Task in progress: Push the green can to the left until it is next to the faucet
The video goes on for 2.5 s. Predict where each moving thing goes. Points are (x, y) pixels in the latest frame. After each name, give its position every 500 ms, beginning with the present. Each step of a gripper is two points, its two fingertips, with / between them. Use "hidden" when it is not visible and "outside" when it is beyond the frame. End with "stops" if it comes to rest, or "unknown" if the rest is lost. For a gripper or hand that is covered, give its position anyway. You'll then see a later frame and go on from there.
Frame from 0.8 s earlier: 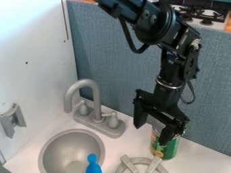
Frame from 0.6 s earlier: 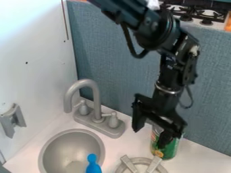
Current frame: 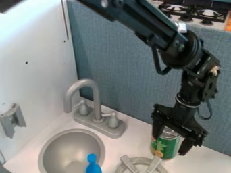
green can: (165, 139) (165, 139) (165, 139) (160, 136) (144, 131) (135, 128)
black robot gripper: (156, 138)/(182, 155) (171, 143)/(195, 158) (181, 148)/(203, 162) (177, 144)/(199, 155) (160, 139)/(182, 148) (150, 135)/(171, 142)

